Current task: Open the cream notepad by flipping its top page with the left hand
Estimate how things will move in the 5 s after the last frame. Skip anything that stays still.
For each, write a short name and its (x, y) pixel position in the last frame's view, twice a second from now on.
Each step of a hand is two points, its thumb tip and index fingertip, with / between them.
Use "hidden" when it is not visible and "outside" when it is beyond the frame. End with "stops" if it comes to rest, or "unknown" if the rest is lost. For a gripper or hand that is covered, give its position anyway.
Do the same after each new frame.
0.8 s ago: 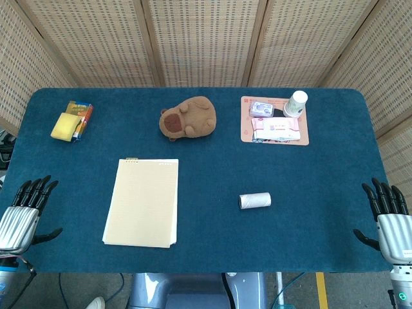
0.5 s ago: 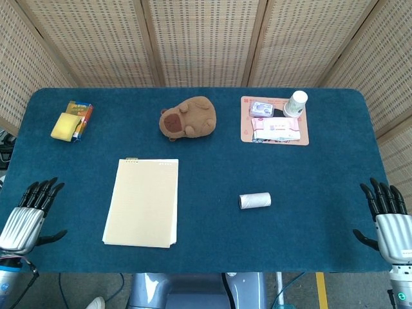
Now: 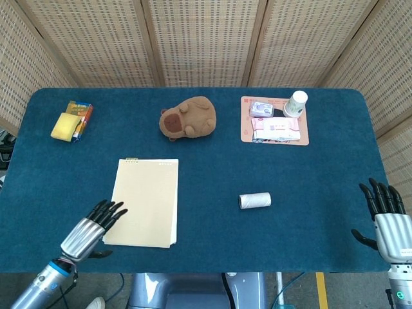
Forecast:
cream notepad: (144, 203) (144, 203) (144, 203) (144, 201) (145, 199) (147, 194) (148, 190) (148, 190) (149, 192) (150, 206) (151, 222)
left robot hand: (112, 252)/(127, 210) (128, 254)/(148, 218) (131, 249)/(150, 216) (135, 245)/(152, 214) (135, 242)/(152, 212) (136, 234)/(152, 207) (135, 227)/(151, 199) (134, 221)/(152, 188) (134, 219)/(148, 195) (130, 231)/(138, 221) (125, 229)/(130, 222)

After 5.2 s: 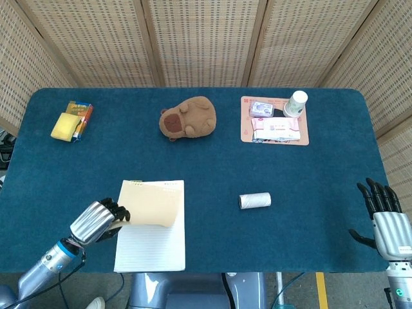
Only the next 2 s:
cream notepad: (151, 226) (149, 207) (151, 192) (151, 185) (151, 185)
left robot hand: (124, 225)/(127, 220) (120, 156)/(123, 148) (134, 131)/(137, 117) (140, 141)/(140, 97) (111, 154)/(106, 106)
right robot hand: (349, 230)/(357, 183) (353, 227)/(362, 181) (357, 225)/(367, 179) (357, 225)/(367, 179) (354, 227)/(364, 180)

